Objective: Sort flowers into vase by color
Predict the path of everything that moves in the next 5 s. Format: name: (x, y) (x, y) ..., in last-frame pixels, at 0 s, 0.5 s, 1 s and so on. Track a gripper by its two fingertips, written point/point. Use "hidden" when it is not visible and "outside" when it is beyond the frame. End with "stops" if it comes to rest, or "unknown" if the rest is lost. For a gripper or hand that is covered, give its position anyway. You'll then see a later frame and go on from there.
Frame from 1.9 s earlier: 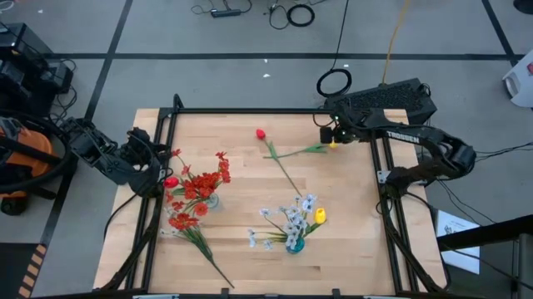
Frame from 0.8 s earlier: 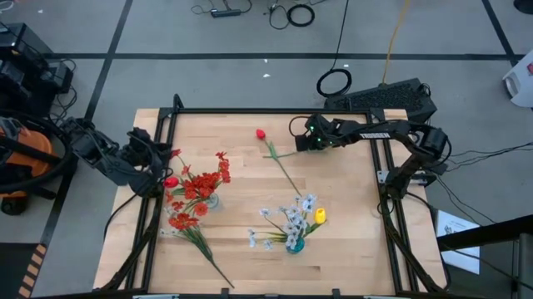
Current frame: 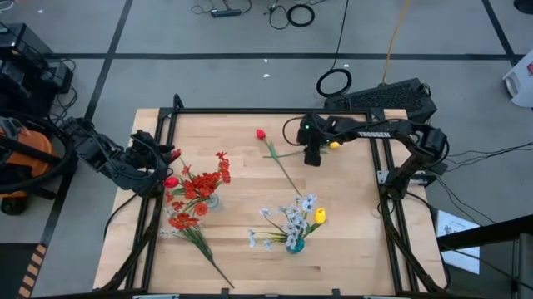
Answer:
yellow tulip: (310, 149) (310, 149) (315, 152) (329, 163) (331, 179) (325, 195) (322, 201) stops
robot's left gripper: (176, 147)/(181, 154) (176, 148)/(181, 154) (176, 148)/(182, 154) (176, 152)/(181, 159) (176, 152)/(181, 160) (176, 153)/(181, 161) (176, 153)/(181, 161) (176, 155)/(180, 163) (174, 158)/(178, 166) stops
robot's right gripper: (304, 150)/(305, 141) (311, 155)/(310, 147) (318, 157)/(317, 156) (346, 163)/(346, 163) (333, 177)/(333, 177) (327, 200)/(325, 199) (331, 202)/(325, 197) (341, 198)/(344, 191) (342, 198)/(349, 197) (322, 202)/(329, 203) (319, 208)/(323, 207)

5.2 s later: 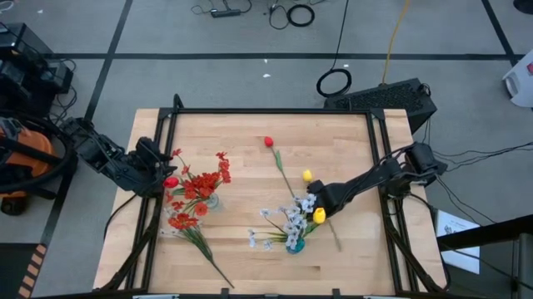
yellow tulip: (319, 202) (327, 199) (334, 197) (343, 201) (335, 212) (308, 226) (296, 233) (294, 234) (297, 238) (295, 238) (298, 246)
robot's right gripper: (323, 205)/(324, 205) (332, 215)/(332, 215) (332, 208)/(332, 208) (338, 216)/(338, 216) (331, 225)/(331, 225) (301, 231)/(301, 231) (291, 233)/(291, 233) (291, 237)/(291, 237) (294, 243)/(295, 243) (292, 245)/(293, 244) (289, 252)/(291, 246)

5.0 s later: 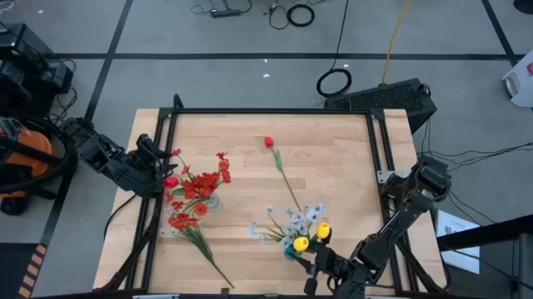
robot's left gripper: (175, 155)/(178, 165) (175, 155)/(178, 165) (175, 155)/(178, 165) (175, 155)/(178, 165) (175, 157)/(179, 167) (169, 173)/(170, 175) (159, 197)/(159, 197) (149, 218)/(149, 218) (161, 257)/(161, 257) (198, 283)/(198, 283) (213, 272)/(214, 272)
robot's right gripper: (289, 252)/(291, 246) (301, 257)/(302, 250) (307, 266)/(308, 260) (318, 253)/(319, 252) (347, 215)/(347, 215) (349, 199)/(349, 199) (346, 193)/(346, 193) (348, 205)/(348, 205) (344, 204)/(344, 204) (348, 194)/(348, 194) (347, 191)/(347, 191)

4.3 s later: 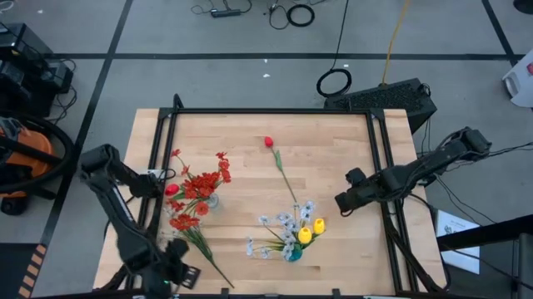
white flower bunch: (193, 238) (193, 238) (193, 238) (193, 239) (194, 239) (194, 239) (194, 239) (194, 239) (198, 237) (209, 232) (231, 232)
robot's left gripper: (186, 277)/(186, 277) (208, 279)/(208, 279) (219, 266)/(221, 266) (223, 257)/(225, 257) (220, 257)/(224, 257) (223, 248)/(229, 246) (219, 254)/(225, 250) (219, 256)/(224, 252) (222, 251)/(225, 249) (225, 254)/(226, 253) (234, 258)/(235, 258)

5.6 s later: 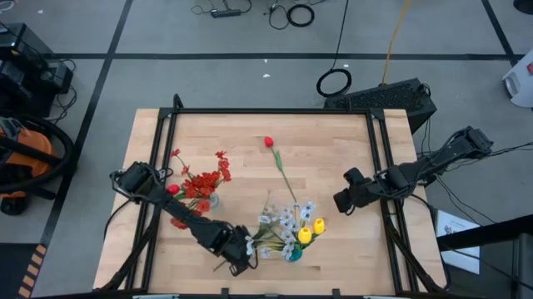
white flower bunch: (264, 233) (268, 235) (257, 222) (246, 209) (238, 220) (233, 225) (235, 206) (238, 188) (214, 197) (190, 207) (189, 198)
robot's left gripper: (235, 248)/(235, 249) (234, 250)/(234, 251) (243, 246)/(243, 246) (241, 245)/(241, 245) (235, 260)/(235, 261) (226, 257)/(226, 258) (233, 236)/(233, 236) (250, 227)/(250, 227) stops
robot's right gripper: (338, 198)/(338, 198) (339, 206)/(339, 206) (341, 209)/(341, 209) (341, 210)/(341, 210) (337, 211)/(337, 211) (342, 215)/(342, 215) (350, 176)/(350, 176) (308, 198)/(308, 198) (258, 218)/(258, 210) (247, 224)/(248, 211) (245, 219)/(246, 207)

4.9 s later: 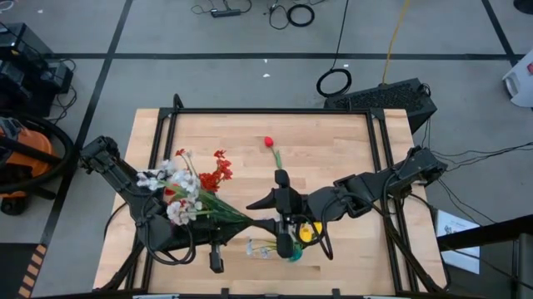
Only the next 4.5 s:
white flower bunch: (190, 198) (190, 193) (217, 171) (273, 192) (285, 233) (286, 241) (283, 247) (291, 282) (281, 286) (268, 292)
robot's left gripper: (251, 223)/(251, 223) (251, 223)/(251, 223) (250, 226)/(250, 226) (244, 237)/(244, 237) (243, 240)/(243, 240) (240, 250)/(240, 250) (240, 250)/(240, 250) (238, 252)/(238, 252) stops
robot's right gripper: (246, 219)/(246, 207) (243, 216)/(243, 215) (266, 196)/(266, 196) (310, 232)/(310, 232) (307, 264)/(307, 264) (318, 260)/(318, 260) (296, 294)/(296, 294) outside (296, 278)/(296, 278) (291, 277)/(291, 277)

